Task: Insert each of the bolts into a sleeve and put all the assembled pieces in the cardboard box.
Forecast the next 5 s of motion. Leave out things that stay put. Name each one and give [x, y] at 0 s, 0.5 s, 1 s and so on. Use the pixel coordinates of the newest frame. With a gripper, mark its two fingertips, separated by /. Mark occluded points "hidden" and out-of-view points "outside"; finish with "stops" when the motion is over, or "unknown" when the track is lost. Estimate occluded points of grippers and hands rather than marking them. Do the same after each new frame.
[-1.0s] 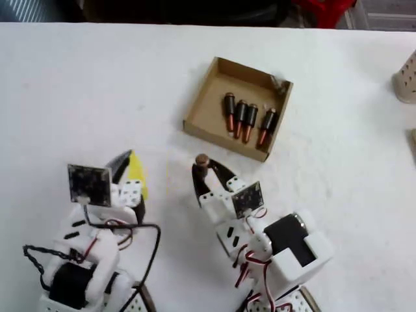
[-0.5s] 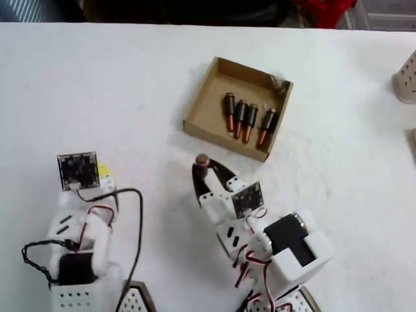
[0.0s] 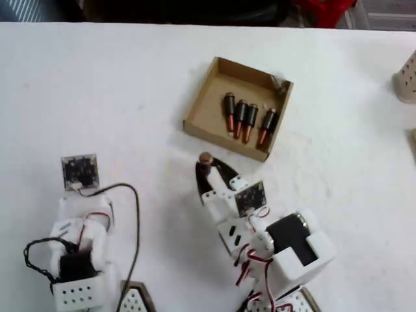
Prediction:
copper bolt in black sleeve: [206, 166] [217, 153] [227, 140] hidden hidden hidden hidden [260, 120] stops
left gripper: [85, 184]/[88, 184] [91, 191]/[94, 191] [98, 198]/[100, 198] [100, 201]/[103, 201] [100, 201]/[103, 201] [100, 201]/[103, 201] [100, 201]/[103, 201] [100, 201]/[103, 201] [101, 203]/[103, 203] [102, 205]/[104, 205] [103, 208]/[105, 208]
right gripper: [198, 162]/[213, 159] [208, 151]/[223, 148] [219, 139]/[234, 137] [230, 131]/[244, 130] [241, 125]/[255, 124] [253, 118]/[265, 119] [259, 134]/[273, 134] [265, 155]/[279, 154] [268, 174]/[281, 173] [269, 191]/[280, 190] [270, 209]/[278, 207]

